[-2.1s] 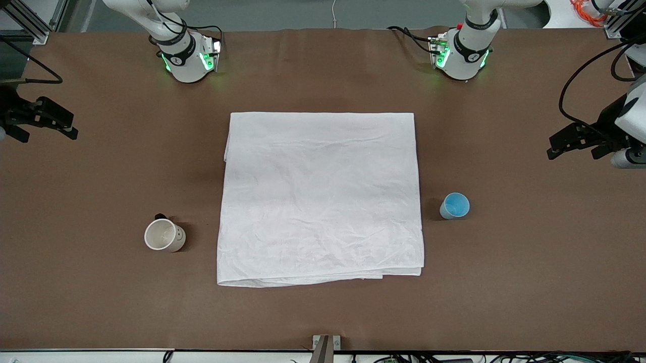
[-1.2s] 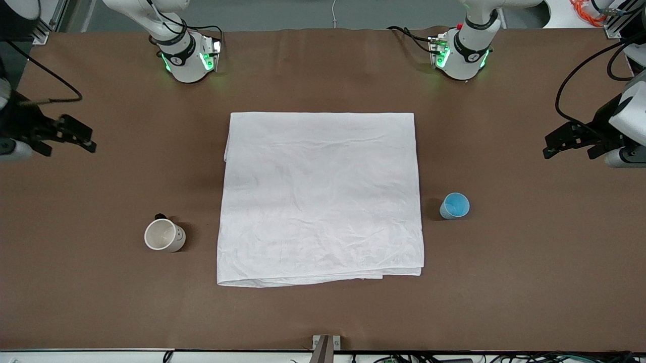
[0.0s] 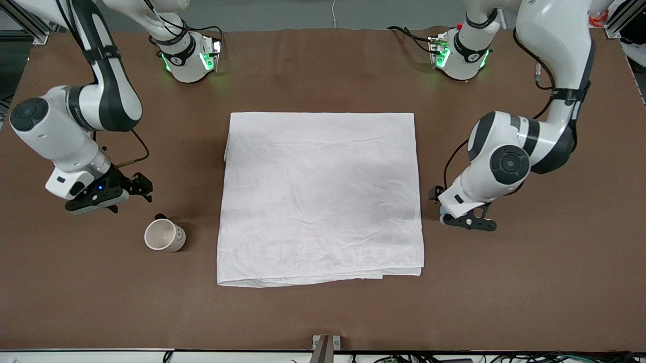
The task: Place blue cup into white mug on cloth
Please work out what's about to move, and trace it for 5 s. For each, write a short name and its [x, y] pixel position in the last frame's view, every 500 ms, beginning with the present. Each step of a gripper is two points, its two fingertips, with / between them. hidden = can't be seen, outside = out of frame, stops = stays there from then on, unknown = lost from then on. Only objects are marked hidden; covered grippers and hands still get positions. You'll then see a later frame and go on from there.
white mug: [165, 235] [165, 235] [165, 235] [165, 235] [165, 235] [164, 237] [164, 240] [160, 246] [206, 235] [294, 208] [315, 201]
robot's left gripper: [436, 201]/[467, 205] [429, 201]/[457, 205] [427, 202]/[454, 205] [433, 204]/[446, 205] [443, 206]/[444, 206] [453, 212]/[454, 212] [453, 213]/[455, 213] [453, 213]/[454, 213] [453, 213]/[454, 213] [461, 215]/[462, 215] [463, 215]/[465, 216]
robot's right gripper: [117, 209]/[148, 199] [125, 215]/[154, 205] [133, 214]/[161, 203] [136, 222]/[163, 211] [142, 231]/[168, 220] [149, 232]/[170, 223] [157, 229]/[164, 226] [154, 228]/[157, 227] [195, 227]/[198, 226] [297, 191]/[299, 190] [312, 186]/[316, 186]

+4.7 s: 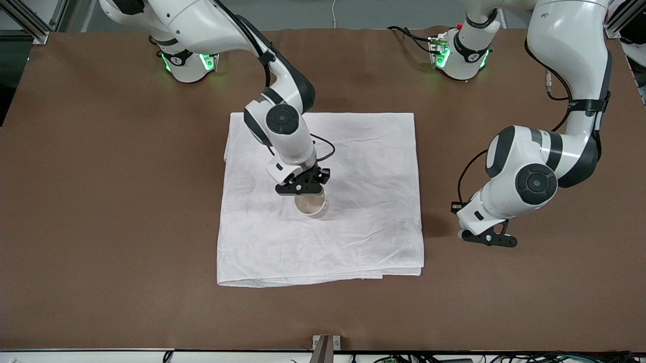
blue cup: hidden hidden [480, 234] [431, 218] [377, 197] [340, 184] [329, 184] [330, 188] [329, 192] [327, 195] [323, 198]
robot's left gripper: [464, 216]/[465, 216] [467, 218]/[468, 218] [470, 226]/[471, 227] [429, 214]/[430, 215] [360, 185]/[361, 185] [323, 173]/[324, 174] [318, 178]/[319, 179] [320, 180]/[321, 181] [322, 184]/[322, 185] [319, 186]/[320, 187] [314, 186]/[321, 193]
robot's right gripper: [311, 186]/[314, 186] [308, 185]/[321, 185] [292, 176]/[320, 175] [231, 157]/[266, 157] [107, 150]/[146, 151] [33, 130]/[77, 128] [31, 133]/[75, 130] [30, 137]/[73, 136] stops

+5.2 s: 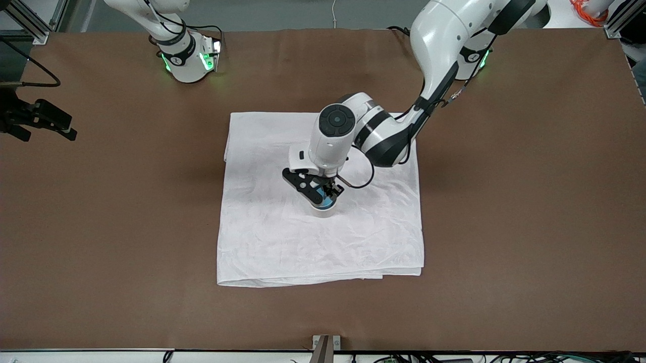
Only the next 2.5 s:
robot's left gripper: [310, 183]/[326, 196] [380, 198]/[412, 213] [494, 227]/[533, 231] [566, 189]/[613, 186] [568, 166]/[612, 165] [554, 152]/[596, 150]

